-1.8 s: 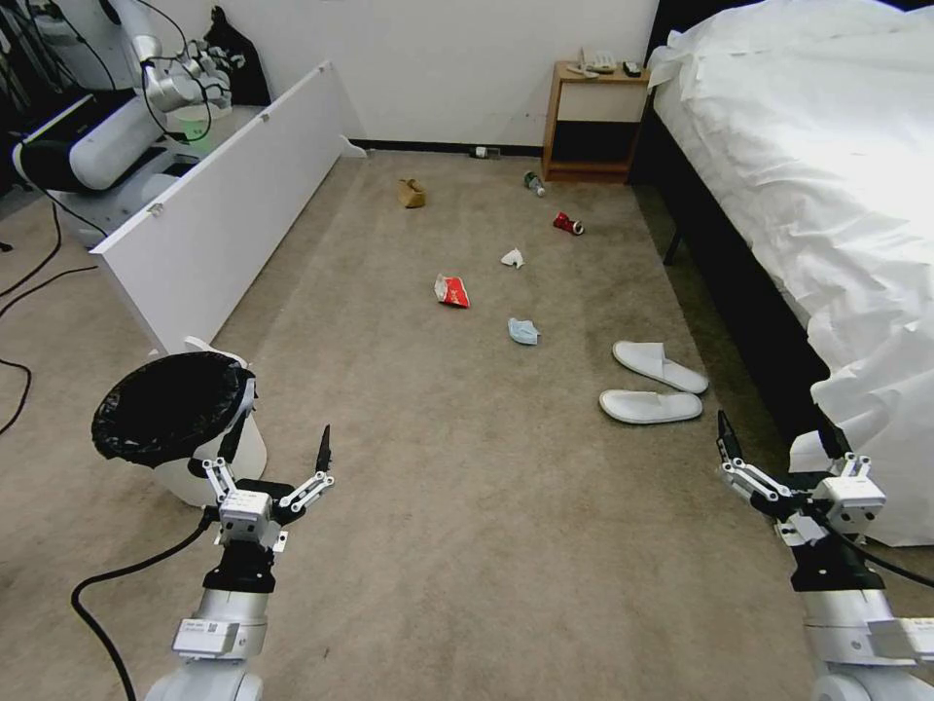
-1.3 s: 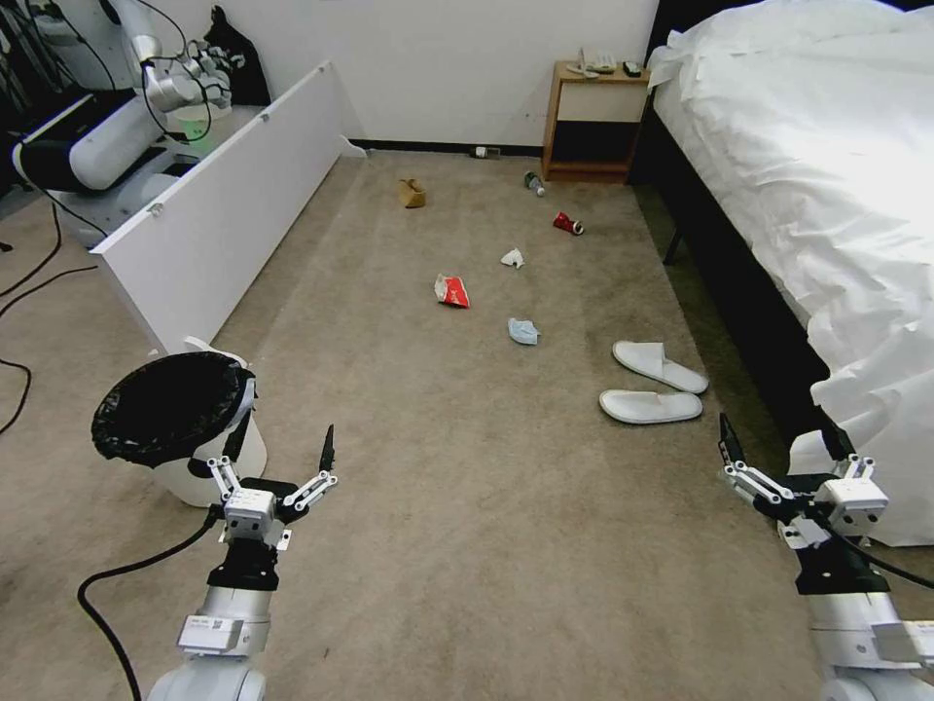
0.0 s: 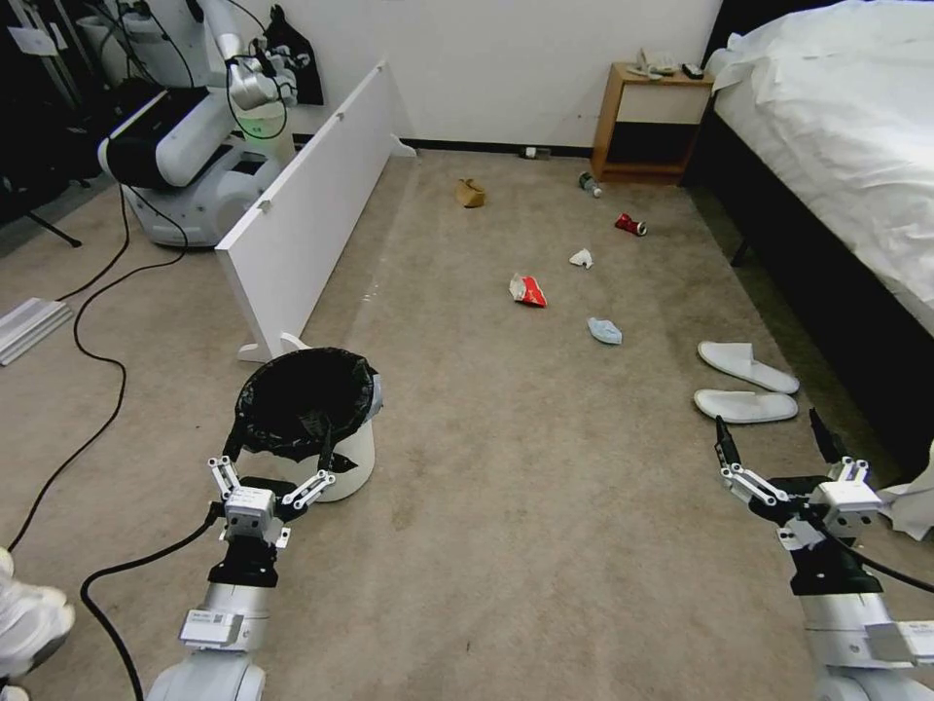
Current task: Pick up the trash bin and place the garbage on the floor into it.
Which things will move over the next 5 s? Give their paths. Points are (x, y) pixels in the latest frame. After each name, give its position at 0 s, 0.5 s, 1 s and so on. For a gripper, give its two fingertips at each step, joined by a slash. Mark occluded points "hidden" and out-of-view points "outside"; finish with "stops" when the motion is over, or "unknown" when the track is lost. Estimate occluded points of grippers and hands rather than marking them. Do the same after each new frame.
white trash bin with black liner: (308, 424) (299, 425) (309, 424) (312, 425) (351, 423) (353, 424) (351, 431) (340, 473) (327, 528) (324, 538) (324, 537)
robot's left gripper: (248, 420)/(331, 433) (250, 422)/(332, 435) (249, 422)/(331, 435) (249, 423)/(331, 436) (249, 423)/(331, 436) (247, 422)/(330, 434) (249, 422)/(331, 434) (250, 422)/(332, 434) (251, 422)/(333, 434) (250, 423)/(332, 435) (199, 408)/(286, 409)

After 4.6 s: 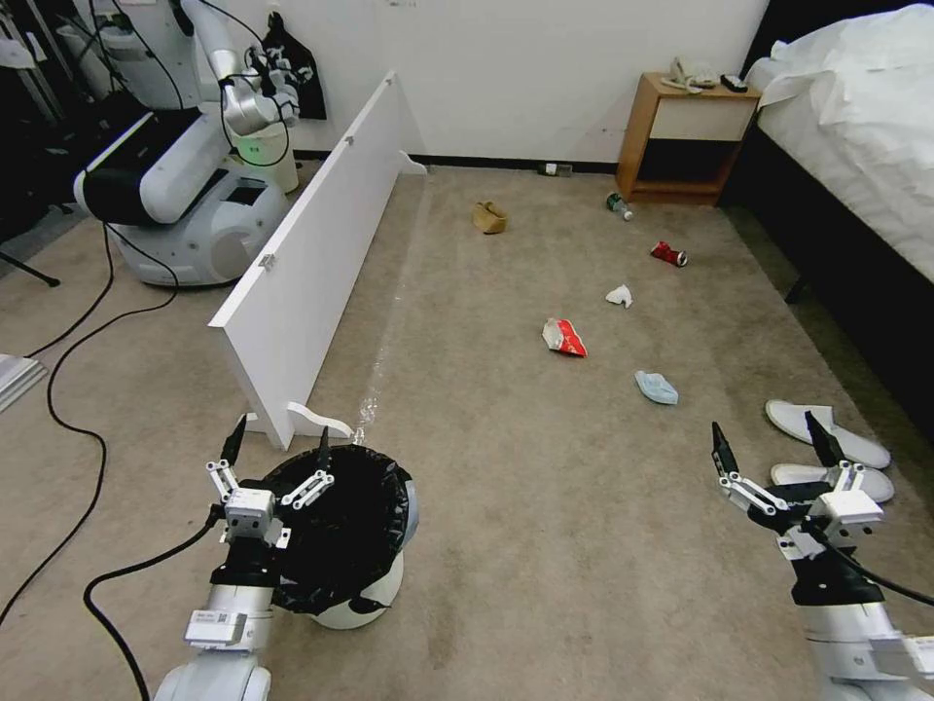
robot's left gripper: (247, 424)/(329, 434) (189, 407)/(277, 406) (122, 408)/(213, 396) (147, 440)/(225, 432) (208, 463)/(274, 461) (201, 451)/(265, 448) (180, 471)/(245, 468) (203, 479)/(266, 480) (206, 485)/(269, 487) (228, 502)/(288, 506) (228, 509)/(287, 509)
robot's right gripper: (808, 419)/(717, 429) (808, 413)/(721, 424) (811, 415)/(730, 426) (792, 450)/(714, 457) (782, 466)/(704, 476) (767, 474)/(690, 485) (770, 476)/(693, 487) (779, 476)/(701, 486) (777, 476)/(699, 486) (776, 478)/(699, 486) (764, 481)/(690, 490)

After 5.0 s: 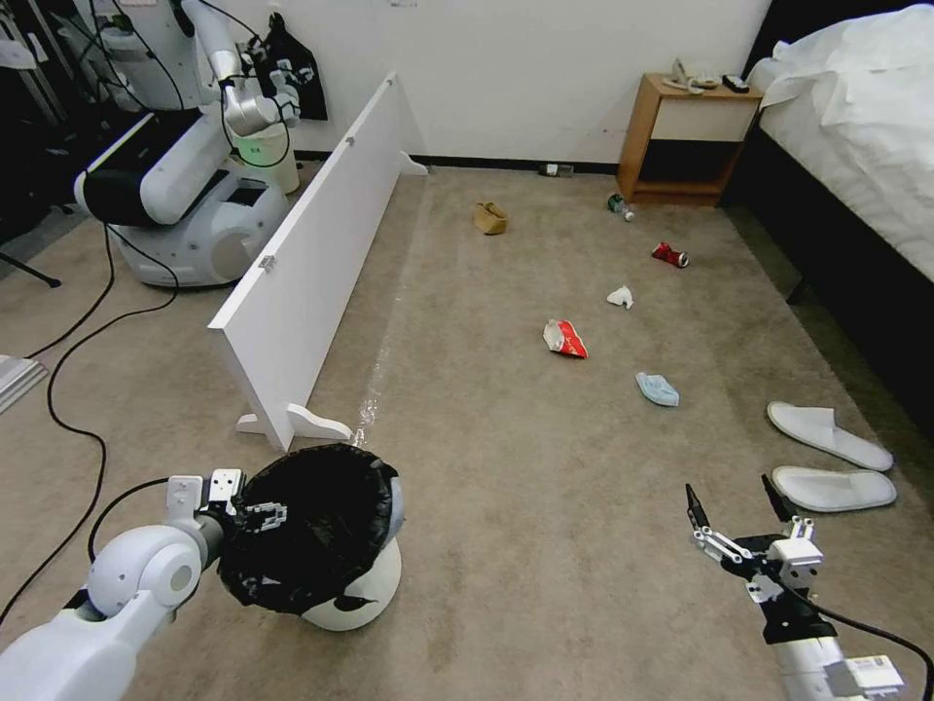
white trash bin with black liner: (312, 536) (304, 529) (324, 516) (331, 512) (338, 508) (343, 505) (347, 498) (349, 497) (350, 492) (354, 491) (361, 492)
robot's left gripper: (228, 509)/(287, 509) (223, 512)/(282, 509) (233, 523)/(290, 519) (238, 511)/(296, 509) (245, 512)/(294, 510) (269, 509)/(288, 509) (276, 508)/(287, 508) (279, 509)/(290, 509) (279, 500)/(288, 501) (288, 487)/(293, 487) (294, 474)/(296, 474)

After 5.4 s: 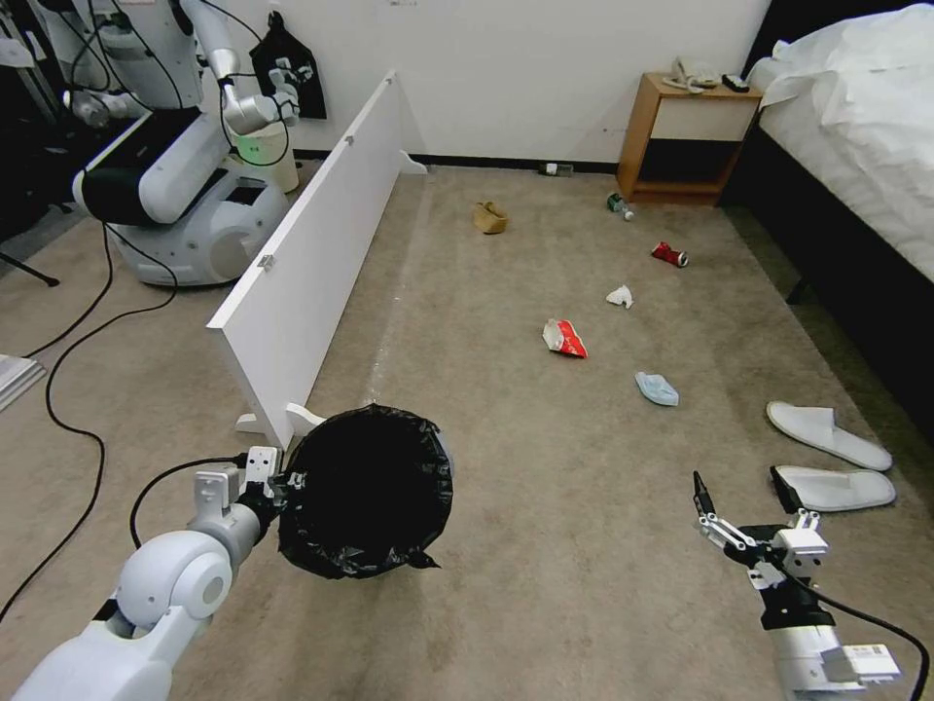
white trash bin with black liner: (366, 492) (382, 492) (400, 478) (387, 478) (386, 478) (390, 481) (391, 482) (390, 484) stops
robot's left gripper: (305, 467)/(306, 468) (320, 465)/(322, 465) (330, 455)/(332, 455) (307, 457)/(309, 457) (307, 458)/(309, 458) (311, 458)/(312, 458) (314, 457)/(316, 457) (313, 457)/(315, 457) (311, 463)/(313, 463) stops
robot's right gripper: (772, 473)/(697, 477) (788, 473)/(709, 474) (815, 471)/(731, 471) (816, 469)/(733, 470) (811, 474)/(729, 475) (813, 469)/(730, 471) (819, 467)/(735, 469) (821, 464)/(737, 466) (819, 464)/(735, 466) stops

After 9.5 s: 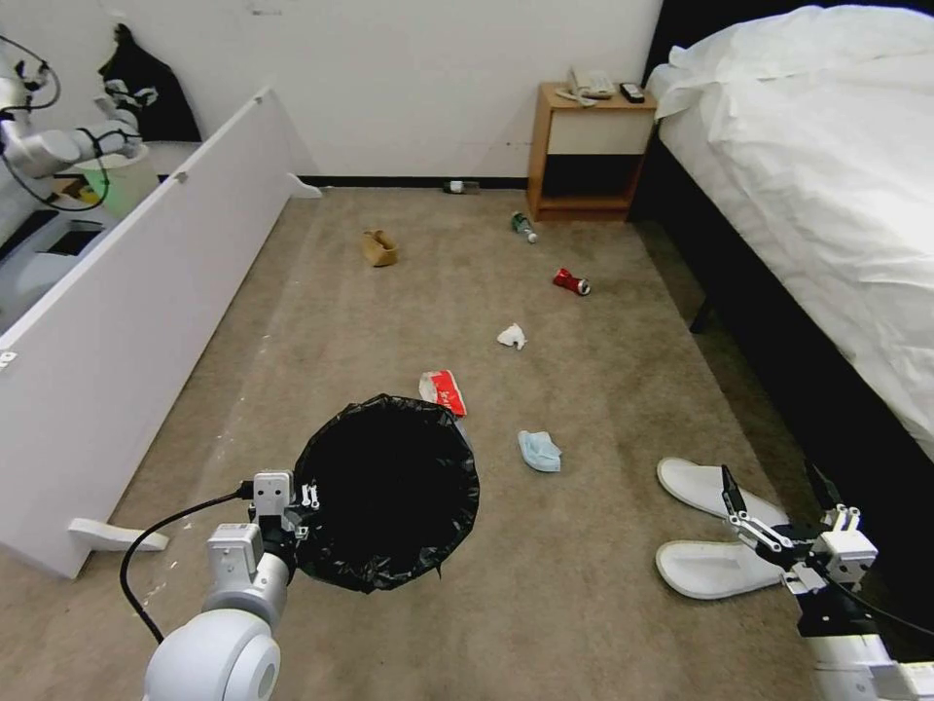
white trash bin with black liner: (385, 492) (384, 491) (382, 490) (381, 490) (379, 491) (374, 487) (374, 487) (374, 488) (374, 487) (371, 485) (368, 483)
robot's right gripper: (807, 465)/(726, 471) (796, 464)/(717, 473) (799, 465)/(719, 472) (811, 479)/(728, 486) (828, 488)/(757, 513) (823, 463)/(772, 506) (805, 483)/(774, 535) (813, 514)/(784, 564) (812, 512)/(789, 567) (763, 469)/(762, 529) (733, 487)/(734, 545)

